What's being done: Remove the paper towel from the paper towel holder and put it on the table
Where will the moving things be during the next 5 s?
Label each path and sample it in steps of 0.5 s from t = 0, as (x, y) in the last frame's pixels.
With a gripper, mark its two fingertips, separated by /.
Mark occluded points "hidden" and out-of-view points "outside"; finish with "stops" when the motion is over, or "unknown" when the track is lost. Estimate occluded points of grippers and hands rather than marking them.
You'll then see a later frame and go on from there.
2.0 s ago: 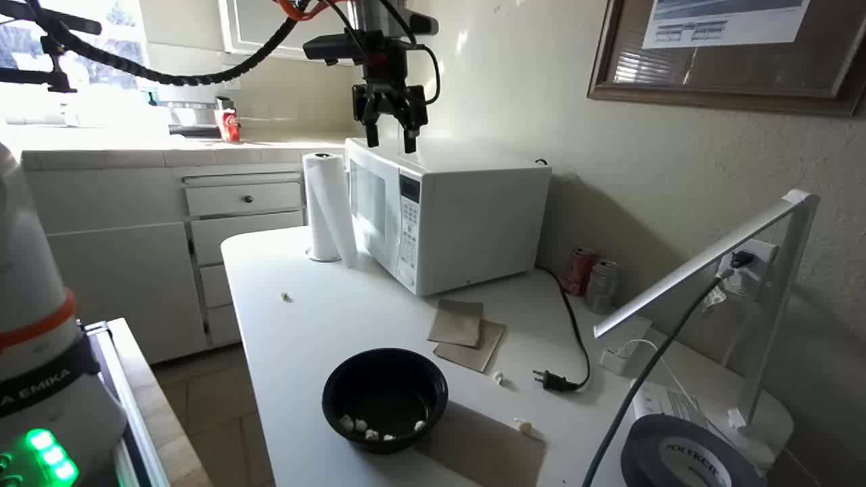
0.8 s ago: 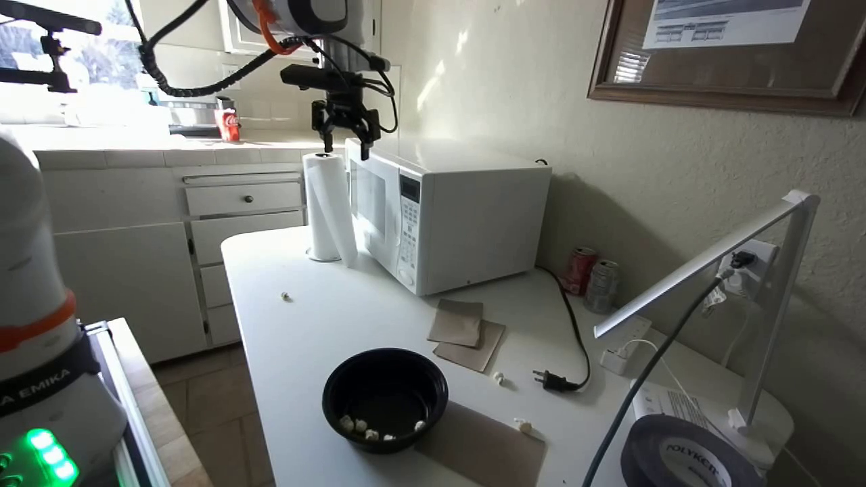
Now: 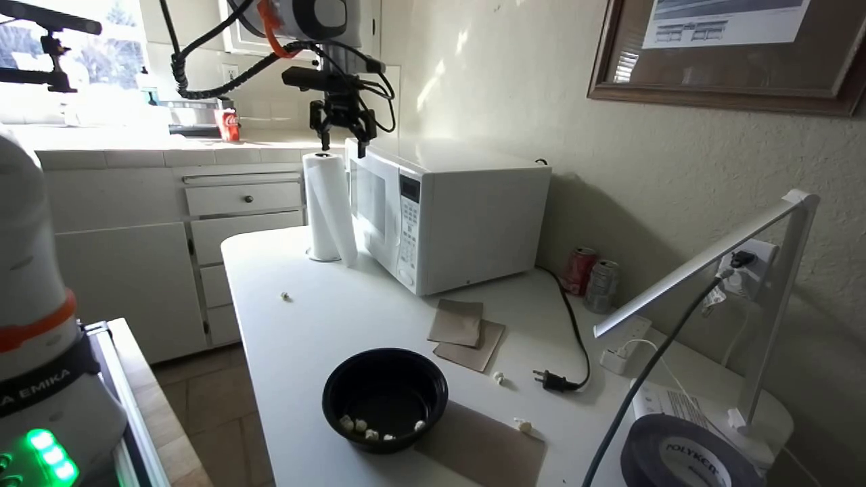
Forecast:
white paper towel roll: (327, 208) (327, 208) (327, 208) (327, 208) (327, 208) (328, 208) (329, 208) (330, 208) (331, 204) (329, 184) (329, 159)
gripper: (362, 158)/(329, 151) (349, 151)/(319, 147) (354, 155)/(326, 150) (354, 157)/(326, 152) (352, 160)/(327, 156) (349, 161)/(329, 158) (345, 163)/(332, 161) (341, 163)/(337, 162) (341, 157)/(337, 156) (338, 138)/(335, 137) (337, 109)/(334, 108)

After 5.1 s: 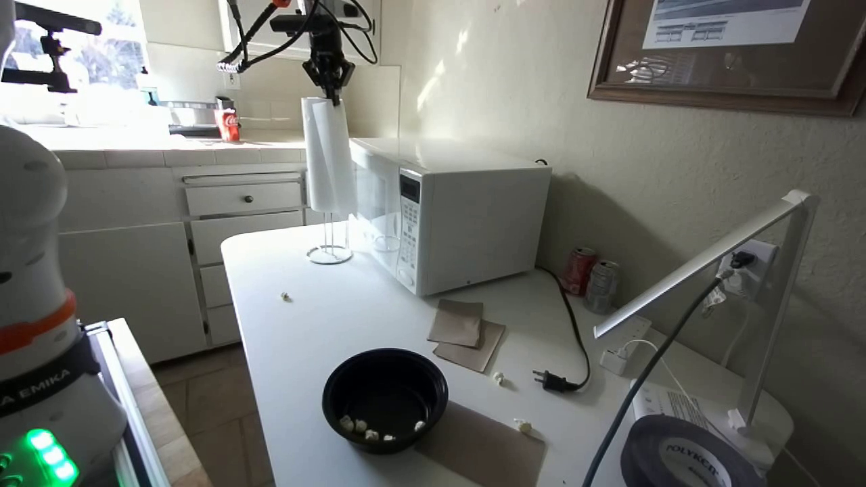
white paper towel roll: (329, 156) (333, 135) (331, 122) (330, 111) (329, 99) (326, 89) (324, 92) (325, 116) (316, 151) (325, 180) (340, 205)
gripper: (338, 105)/(334, 105) (338, 83)/(334, 83) (337, 68)/(333, 68) (336, 55)/(332, 55) (335, 41)/(331, 41) (330, 28)/(326, 28) (331, 24)/(327, 24) (335, 52)/(331, 52) (327, 92)/(322, 92) (329, 121)/(325, 121) (344, 150)/(339, 150)

